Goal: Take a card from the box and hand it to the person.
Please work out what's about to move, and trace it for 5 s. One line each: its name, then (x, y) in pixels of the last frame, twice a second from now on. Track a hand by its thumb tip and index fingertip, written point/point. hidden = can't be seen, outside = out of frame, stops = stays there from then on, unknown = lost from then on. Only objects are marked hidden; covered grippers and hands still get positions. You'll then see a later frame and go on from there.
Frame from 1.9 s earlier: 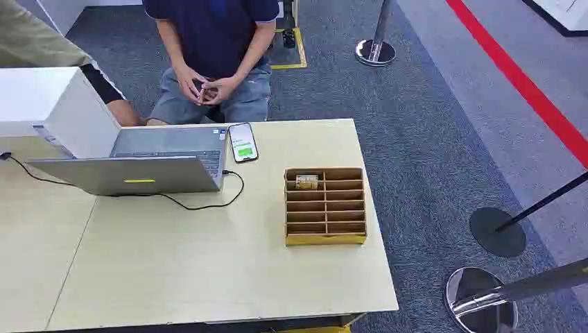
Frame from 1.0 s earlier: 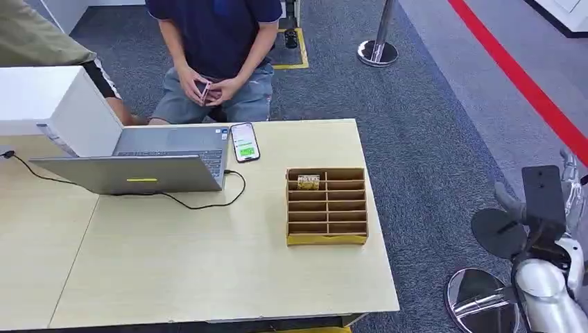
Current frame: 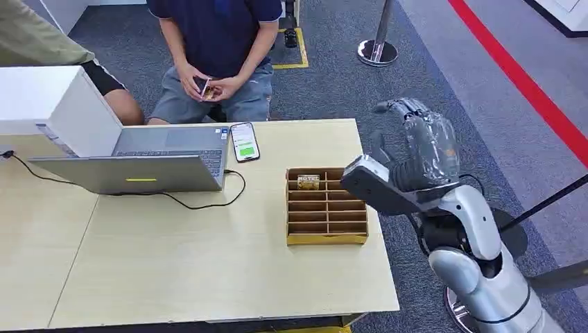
five-fingered robot hand: (377, 135)/(374, 109) (345, 149)/(339, 141) (327, 170)/(319, 149) (325, 173)/(318, 160) (324, 172)/(320, 164) (315, 171)/(311, 163) (309, 172)/(303, 158) (309, 174)/(303, 161) (310, 176)/(305, 167) stops
human hand on the left: (209, 78)/(202, 95) (210, 75)/(203, 93) (211, 79)/(204, 92) (209, 82)/(199, 93) (207, 88)/(194, 94) (203, 92)/(191, 96) (200, 93)/(190, 98) (198, 92)/(191, 97) (197, 90)/(189, 95) (200, 89)/(192, 95) (202, 91)/(194, 98)
human hand on the right: (210, 84)/(205, 98) (212, 81)/(212, 93) (212, 83)/(211, 93) (211, 87)/(215, 96) (209, 89)/(217, 98) (209, 92)/(214, 100) (210, 94)/(212, 100) stops

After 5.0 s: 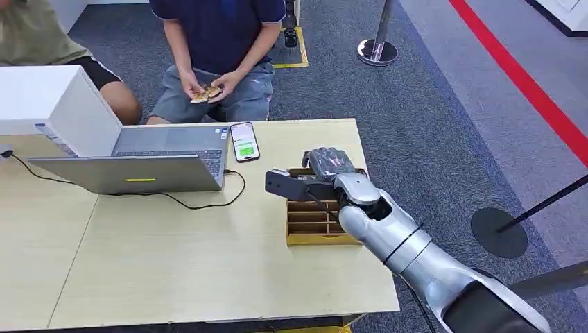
gold printed card: (308, 183) (308, 183) (308, 183) (308, 183) (306, 184) (304, 183) (303, 169) (302, 147) (300, 124) (301, 108) (305, 99)
small stack of gold cards: (206, 95) (206, 95) (205, 100) (213, 102) (224, 102) (216, 103) (206, 103) (203, 104) stops
five-fingered robot hand: (309, 178)/(304, 167) (309, 179)/(306, 173) (309, 180)/(307, 175) (309, 182)/(308, 178) (307, 183)/(306, 178) (305, 183)/(304, 178) (306, 170)/(305, 164) (307, 147)/(306, 141) (308, 125)/(308, 117) (311, 111)/(313, 104) (314, 104)/(319, 96)
human hand on the left: (202, 91)/(194, 98) (201, 90)/(194, 98) (201, 97)/(194, 103) (209, 99)/(201, 107) (219, 100)/(212, 107) (212, 100)/(204, 107) (203, 100)/(196, 106) (202, 100)/(194, 107) stops
human hand on the right: (212, 85)/(209, 100) (210, 85)/(210, 101) (239, 33)/(231, 0) (255, 33)/(249, 0) (267, 27)/(265, 0) (260, 35)/(258, 8) (257, 60)/(259, 38) (267, 87)/(276, 79) (277, 115)/(294, 121) (293, 101)/(297, 115) (303, 94)/(302, 110)

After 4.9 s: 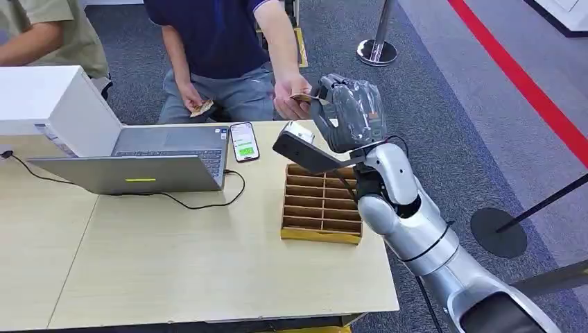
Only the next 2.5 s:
gold printed card: (305, 98) (304, 100) (271, 98) (226, 93) (244, 90) (258, 87)
small stack of gold cards: (201, 108) (197, 105) (193, 99) (208, 92) (243, 91) (258, 88)
five-fingered robot hand: (314, 103)/(320, 97) (314, 107)/(316, 94) (313, 116)/(317, 78) (308, 123)/(328, 52) (341, 111)/(371, 55) (396, 97)/(418, 69)
human hand on the left: (201, 104)/(193, 111) (197, 100)/(189, 107) (193, 95)/(185, 101) (207, 89)/(199, 97) (211, 107)/(198, 117) (182, 136)/(159, 144)
human hand on the right: (304, 94)/(301, 110) (299, 97)/(304, 109) (265, 95)/(267, 104) (224, 88)/(221, 97) (242, 86)/(246, 92) (254, 85)/(260, 90)

